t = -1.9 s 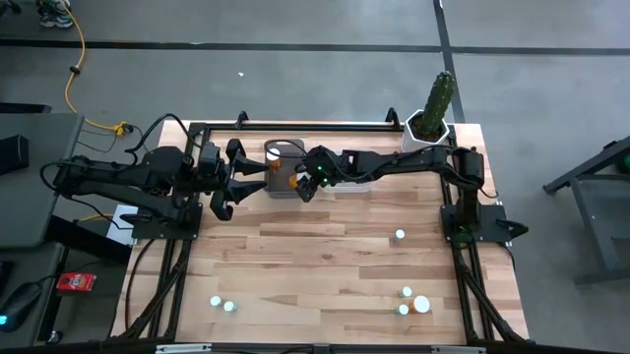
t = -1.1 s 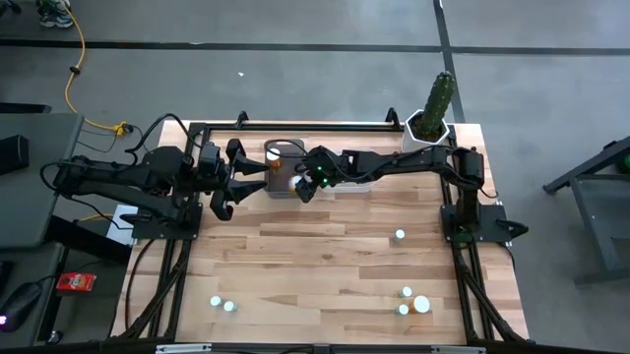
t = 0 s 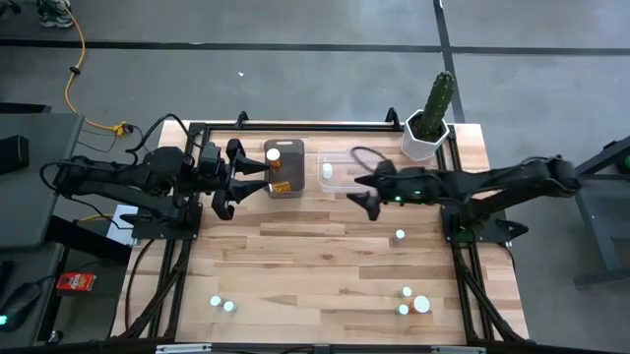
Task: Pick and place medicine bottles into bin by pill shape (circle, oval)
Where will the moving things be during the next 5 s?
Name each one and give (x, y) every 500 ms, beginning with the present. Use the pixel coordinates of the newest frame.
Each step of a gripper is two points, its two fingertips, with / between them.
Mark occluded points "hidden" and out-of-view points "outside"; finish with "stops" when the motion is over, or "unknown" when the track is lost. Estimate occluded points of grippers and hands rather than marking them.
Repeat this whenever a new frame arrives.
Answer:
robot's left gripper: (270, 167)/(268, 181) (270, 167)/(269, 182) (273, 171)/(272, 186) (260, 263)/(254, 277) (218, 299)/(213, 313) (221, 298)/(217, 312) (213, 306)/(214, 319) (212, 312)/(215, 325) (212, 306)/(216, 319) (212, 307)/(214, 314) (209, 301)/(209, 307)

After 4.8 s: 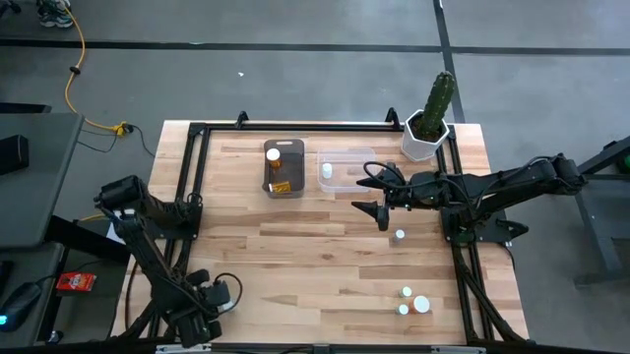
clear bottle with white cap: hidden hidden (279, 211) (296, 200) (300, 182) (294, 161) hidden hidden hidden (286, 169) (286, 169)
robot's left gripper: (213, 305)/(215, 311) (216, 267)/(217, 274) (271, 211)/(273, 217) (308, 198)/(307, 205) (309, 185)/(309, 192) (290, 157)/(293, 161) (287, 167)/(290, 171) (284, 167)/(287, 172) (283, 164)/(287, 172) (287, 153)/(291, 161) (273, 186)/(273, 197)

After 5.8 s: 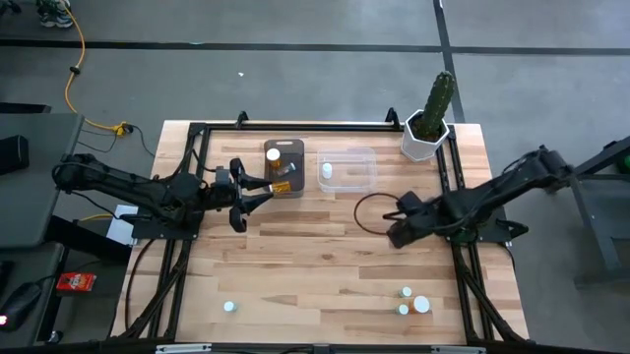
clear bottle with white cap: hidden hidden hidden hidden hidden (332, 206) (320, 206) (316, 209) (316, 211) (316, 211) (302, 198)
robot's left gripper: (273, 183)/(273, 194) (273, 183)/(273, 194) (273, 183)/(273, 194) (273, 183)/(273, 194) (273, 184)/(274, 194) (290, 195)/(291, 209) (314, 200)/(316, 220) (318, 208)/(318, 226) (318, 211)/(318, 222) (318, 213)/(318, 219) (308, 203)/(308, 209)
robot's right gripper: (392, 230)/(407, 219) (393, 241)/(409, 230) (394, 240)/(406, 233) (396, 237)/(403, 234) (374, 221)/(378, 218) (335, 202)/(337, 197) (322, 211)/(324, 204) (321, 212)/(322, 205) (321, 212)/(322, 206) (321, 213)/(322, 206) (324, 204)/(327, 187)

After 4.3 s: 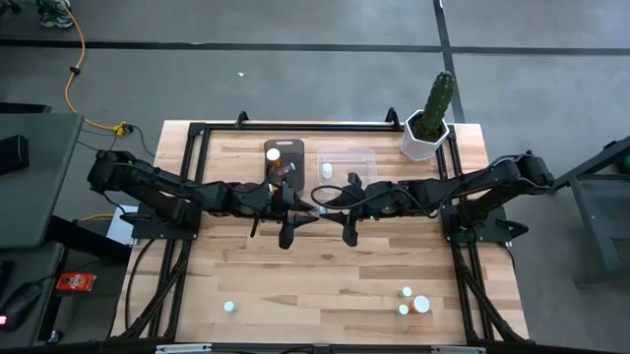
clear bottle with white cap: (316, 211) (315, 209) (282, 182) (283, 177) (284, 171) (285, 167) hidden (285, 178) stops
robot's left gripper: (318, 213)/(318, 220) (316, 210)/(317, 216) (283, 182)/(283, 189) (269, 180)/(269, 186) (275, 149)/(277, 154) (283, 167)/(285, 171) (282, 175)/(284, 179) (279, 169)/(285, 177) (287, 156)/(291, 166) (276, 176)/(278, 190) (274, 177)/(275, 191)
robot's right gripper: (321, 213)/(322, 206) (321, 211)/(323, 199) (339, 200)/(344, 183) (352, 192)/(355, 178) stops

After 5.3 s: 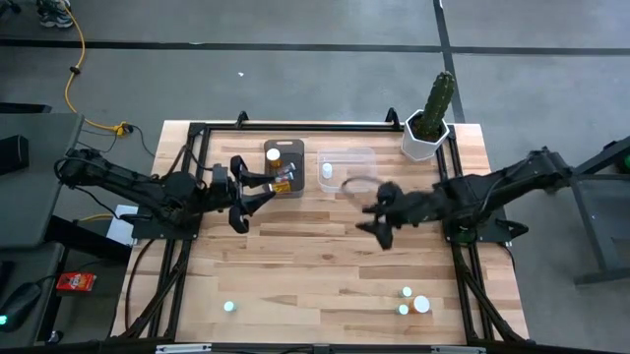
small bottle of green pills: (405, 292) hidden hidden hidden hidden hidden (336, 219) (325, 208) hidden hidden hidden
robot's left gripper: (275, 178)/(276, 192) (276, 180)/(277, 193) (276, 180)/(277, 193) (276, 179)/(277, 193) (276, 179)/(277, 193) (276, 179)/(277, 193) (279, 190)/(279, 202) stops
robot's right gripper: (357, 227)/(362, 214) (393, 286)/(406, 276) (399, 296)/(413, 288) (400, 297)/(415, 289) (403, 296)/(410, 291) (387, 275)/(392, 271) (338, 219)/(340, 213) (330, 211)/(332, 205) (346, 170)/(350, 165) (357, 165)/(360, 161) (355, 168)/(359, 164)

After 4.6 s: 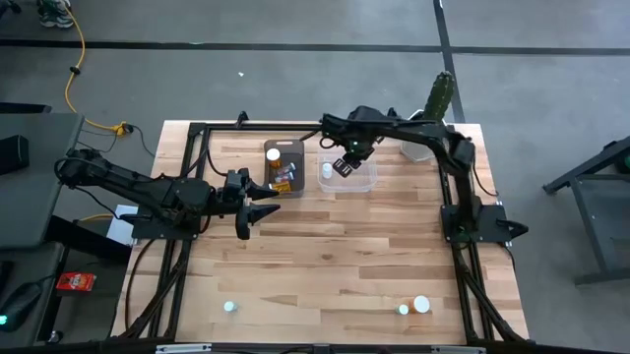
robot's right gripper: (356, 166)/(360, 162) (354, 167)/(358, 164) (347, 167)/(355, 161) (338, 162)/(345, 152) (338, 195)/(342, 185) (342, 197)/(346, 185) (350, 222)/(352, 209) (397, 306)/(393, 290) (403, 318)/(401, 303) (405, 317)/(404, 303) (404, 312)/(404, 305)

